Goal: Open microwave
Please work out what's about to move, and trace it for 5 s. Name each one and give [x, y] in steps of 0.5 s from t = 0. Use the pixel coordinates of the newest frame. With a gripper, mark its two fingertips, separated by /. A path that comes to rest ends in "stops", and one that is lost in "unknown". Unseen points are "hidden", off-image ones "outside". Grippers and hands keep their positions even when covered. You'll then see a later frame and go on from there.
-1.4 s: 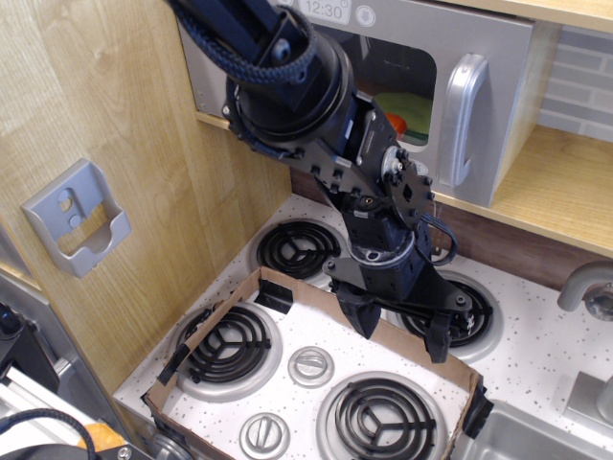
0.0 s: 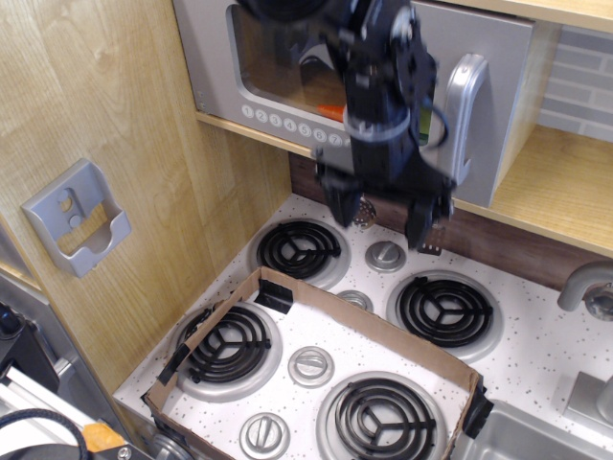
gray microwave door: [338, 82] [338, 82] [338, 82] [338, 82] [338, 82] [337, 85] [329, 95] [317, 106] stops
black robot gripper: [344, 227]/[414, 249] [353, 180]/[423, 202] [375, 143]/[447, 165] [403, 131]/[472, 150] [424, 124]/[485, 139] [429, 126]/[468, 135] [408, 147]/[446, 156] [344, 194]/[407, 211] [314, 291]/[407, 310] [469, 245]/[563, 273] [541, 188]/[607, 216]

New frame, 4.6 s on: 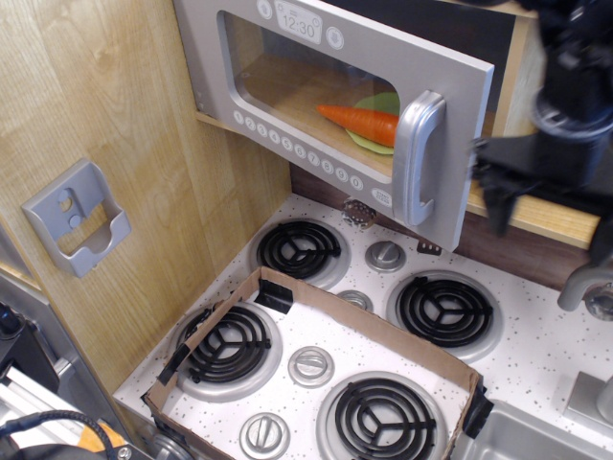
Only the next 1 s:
black robot gripper: [500, 236]/[594, 265] [551, 177]/[610, 204] [475, 166]/[535, 204]

